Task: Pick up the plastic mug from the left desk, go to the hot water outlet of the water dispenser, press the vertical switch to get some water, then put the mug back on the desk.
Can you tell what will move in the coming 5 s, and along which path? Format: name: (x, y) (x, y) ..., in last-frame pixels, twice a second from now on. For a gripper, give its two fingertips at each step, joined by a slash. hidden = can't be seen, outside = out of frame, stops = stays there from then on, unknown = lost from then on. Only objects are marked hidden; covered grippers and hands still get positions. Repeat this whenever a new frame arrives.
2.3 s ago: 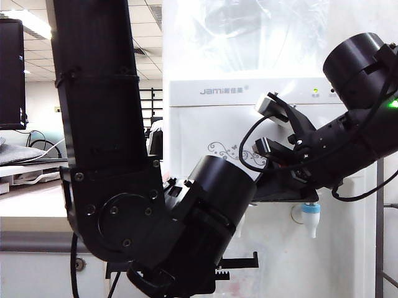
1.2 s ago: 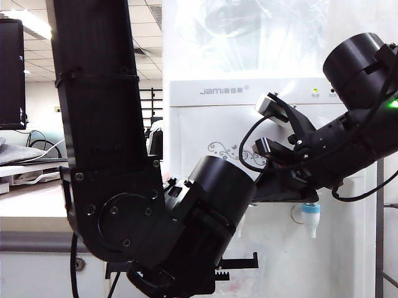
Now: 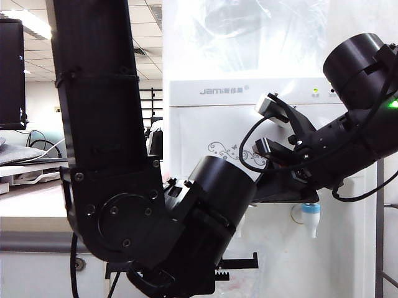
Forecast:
robot's right gripper: (251, 203)/(251, 203) (251, 203)/(251, 203) (251, 203)/(251, 203) (251, 203)/(251, 203) (251, 203)/(251, 203) (251, 203)/(251, 203) (252, 196)/(252, 196) (254, 164)/(254, 164) (256, 126)/(256, 126) (263, 59)/(263, 59) outside

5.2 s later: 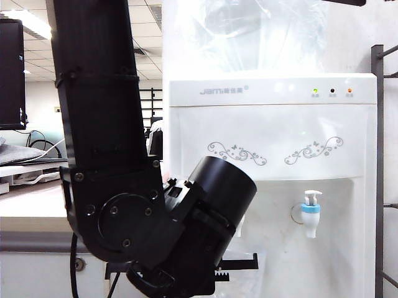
clear plastic mug: (237, 281) (237, 281) (238, 282) (239, 282) (239, 282) (238, 283) (241, 283) (252, 283) (265, 274) (273, 254) (278, 245)
robot's left gripper: (186, 271)/(188, 271) (186, 271)/(188, 271) (187, 271)/(189, 271) (190, 274)/(192, 274) (190, 274)/(191, 274) (189, 274)/(191, 274) (190, 274)/(192, 274) (202, 275)/(204, 275) (217, 264)/(219, 264) (225, 242)/(227, 242) (230, 229)/(232, 229)

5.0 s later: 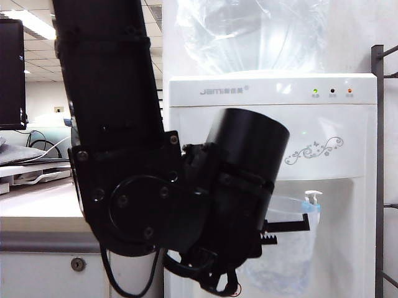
clear plastic mug: (278, 245) (282, 250) (290, 246) (297, 241) (300, 234) (297, 223) (298, 199) (292, 179) (275, 164) (229, 161) (180, 163)
robot's left gripper: (230, 229)/(232, 229) (233, 222)/(240, 222) (244, 211)/(250, 211) (249, 210)/(254, 210) (251, 200)/(257, 200) (240, 189)/(246, 189) (236, 171)/(242, 170) (229, 154)/(235, 152) (217, 144)/(223, 142) (174, 140)/(181, 139) (126, 139)/(133, 138)

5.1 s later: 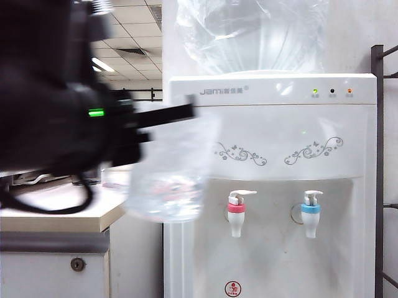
clear plastic mug: (170, 164) (91, 151) (71, 151) (77, 176) (68, 178) (68, 178) (69, 178) (71, 178) (73, 177) stops
robot's left gripper: (113, 140)/(120, 139) (40, 135)/(46, 134) (30, 139)/(35, 138) (37, 172)/(42, 171) (30, 177)/(35, 176) (31, 183)/(35, 182) (31, 183)/(35, 182) (19, 188)/(47, 182) (8, 183)/(40, 178) (16, 167)/(17, 166) (17, 130)/(19, 130)

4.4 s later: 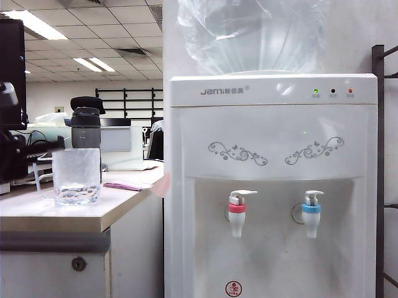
robot's left gripper: (16, 174)/(23, 173) (13, 144)/(15, 144) (5, 99)/(6, 99) outside outside outside stops
robot's right gripper: outside outside outside outside outside outside outside outside (356, 107)/(356, 107) outside outside

